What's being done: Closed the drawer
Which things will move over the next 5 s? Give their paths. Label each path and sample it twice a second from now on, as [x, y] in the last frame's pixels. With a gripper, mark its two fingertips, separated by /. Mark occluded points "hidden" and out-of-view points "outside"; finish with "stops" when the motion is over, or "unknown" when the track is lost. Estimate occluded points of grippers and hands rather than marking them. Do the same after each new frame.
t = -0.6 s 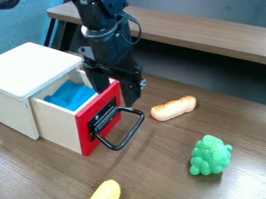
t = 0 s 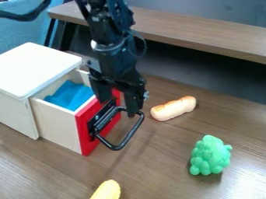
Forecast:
wooden drawer with red front and black handle: [81, 111] [81, 111] [81, 111] [81, 111] [81, 111] [79, 111] [71, 108] [52, 102] [42, 98] [39, 97] [39, 97]
black robot gripper: [104, 102]/[132, 116] [109, 109]/[136, 123] [113, 116]/[139, 130] [119, 127]/[146, 141] [121, 134]/[149, 148] [114, 131]/[141, 144] [104, 125]/[130, 136] [81, 116]/[108, 127] [65, 114]/[92, 124] [64, 114]/[90, 124] [73, 114]/[98, 125]

